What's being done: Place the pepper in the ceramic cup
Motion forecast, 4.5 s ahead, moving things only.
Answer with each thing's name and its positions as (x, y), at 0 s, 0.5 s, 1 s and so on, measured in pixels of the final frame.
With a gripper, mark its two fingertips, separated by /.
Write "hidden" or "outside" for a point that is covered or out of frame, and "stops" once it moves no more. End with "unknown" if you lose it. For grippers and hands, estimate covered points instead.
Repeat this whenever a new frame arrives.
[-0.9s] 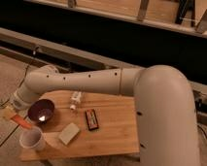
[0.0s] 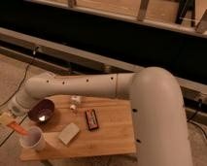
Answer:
orange pepper: (17, 128) (20, 130) (22, 131) (25, 133) (27, 135) (27, 135) (27, 136) (28, 137) (29, 137) (30, 138)
robot's right gripper: (2, 124)/(3, 122) (6, 126)/(7, 124) (8, 127)/(9, 126) (9, 129)/(10, 128) (11, 131)/(12, 130) (10, 134)/(13, 130) (6, 142)/(16, 125) (6, 144)/(18, 121) (7, 143)/(19, 120) (10, 132)/(27, 112)

